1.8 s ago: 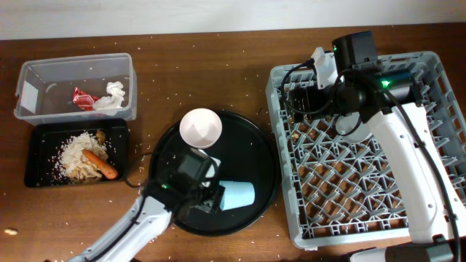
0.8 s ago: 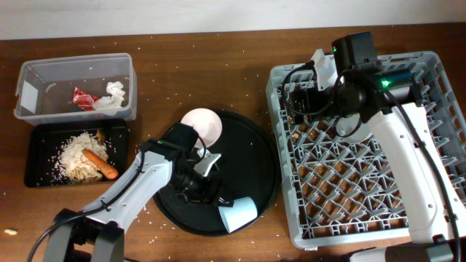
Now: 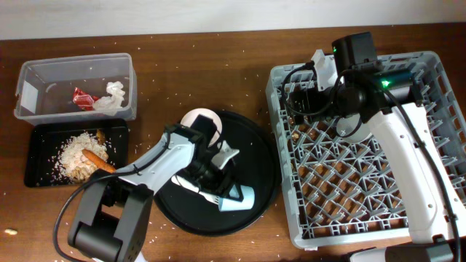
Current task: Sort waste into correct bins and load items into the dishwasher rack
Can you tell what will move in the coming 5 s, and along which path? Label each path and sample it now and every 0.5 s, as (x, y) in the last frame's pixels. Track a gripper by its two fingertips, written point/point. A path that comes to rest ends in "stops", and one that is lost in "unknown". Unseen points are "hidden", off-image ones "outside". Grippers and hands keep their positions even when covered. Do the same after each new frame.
light blue cup: (237, 198) (234, 184) (215, 134) (198, 88) (207, 86) (215, 74) (233, 70) (227, 68) (231, 68) (292, 76) hidden
robot's left gripper: (228, 196)/(243, 200) (243, 186)/(243, 186) (209, 94)/(209, 94) (195, 86)/(195, 86) (205, 89)/(205, 89) (207, 68)/(207, 68) (230, 72)/(230, 72) (224, 68)/(224, 68) (225, 68)/(223, 68) (225, 67)/(223, 68) (225, 62)/(224, 73)
robot's right gripper: (288, 110)/(324, 104) (288, 111)/(323, 104) (258, 78)/(284, 69) (214, 88)/(228, 73) (202, 96)/(214, 80) (246, 70)/(247, 55) (243, 73)/(241, 58) (237, 75)/(237, 64) (242, 72)/(241, 62) (298, 77)/(307, 79) (339, 97)/(359, 99)

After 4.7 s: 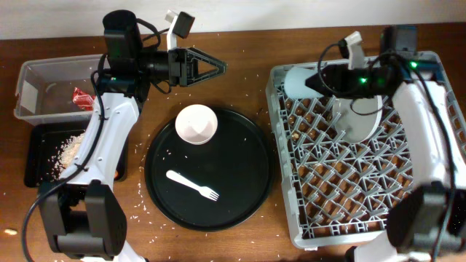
light blue cup: (303, 83) hidden hidden hidden (317, 122) (320, 119) (319, 119) (319, 120) hidden hidden (320, 119)
pale pink bowl: (197, 124) (197, 124) (197, 124) (197, 124) (197, 124) (197, 124) (204, 124) (250, 102) (315, 70) (312, 72) (302, 81)
robot's left gripper: (225, 66)/(223, 69) (219, 60)/(226, 64) (188, 76)/(208, 74) (183, 83)/(210, 83) (156, 103)/(187, 106) (139, 104)/(171, 102) (139, 103)/(171, 100) (138, 102)/(172, 100) (138, 99)/(171, 97) stops
robot's right gripper: (310, 84)/(323, 85) (328, 100)/(349, 101) (313, 109)/(333, 108) (290, 92)/(324, 91) (225, 105)/(249, 100) (209, 114)/(222, 113) (218, 124)/(219, 124) (288, 78)/(288, 78) (319, 58)/(319, 58) (318, 61)/(319, 61) (302, 80)/(311, 69)

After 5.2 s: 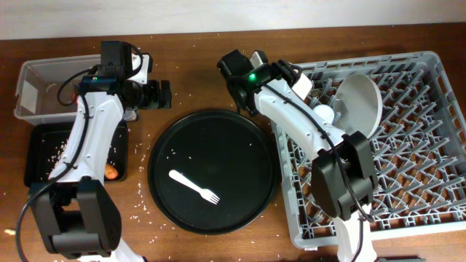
white plastic fork: (194, 187) (194, 187) (194, 187) (195, 184) (195, 175) (195, 165) (195, 165) (195, 165) (200, 156) (234, 113) (300, 122)
round black tray: (213, 171) (213, 171) (213, 171) (214, 169) (215, 162) (216, 156) stops
robot's left gripper: (137, 98)/(171, 96) (137, 94)/(171, 92) (130, 131)/(168, 128) (176, 190)/(210, 187) (181, 166)/(213, 166) (144, 124)/(179, 117) (82, 121)/(114, 101) stops
robot's right gripper: (289, 85)/(299, 70) (256, 89)/(291, 70) (258, 99)/(297, 88) (259, 101)/(298, 91) (260, 104)/(298, 94) (241, 115)/(275, 104) (194, 192)/(208, 172) (198, 179)/(206, 171) (199, 180)/(202, 177) (216, 143)/(216, 143) (320, 128)/(320, 128)

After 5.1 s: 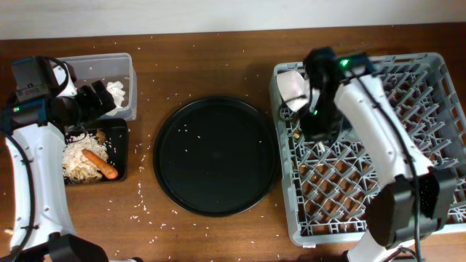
white plastic fork: (315, 127) (312, 155) (312, 166) stops
robot's left gripper: (79, 117)/(112, 98) (79, 117)/(113, 98) (79, 117)/(113, 98) (79, 117)/(112, 98) (79, 117)/(112, 98) (79, 116)/(112, 98) (79, 117)/(112, 98) (108, 137)/(144, 124) (110, 151)/(149, 149) (116, 168)/(155, 166) (116, 168)/(155, 166)
robot's right gripper: (316, 140)/(316, 140) (302, 159)/(332, 155) (305, 128)/(347, 124) (329, 94)/(376, 81) (315, 155)/(354, 144) (319, 162)/(357, 155) stops

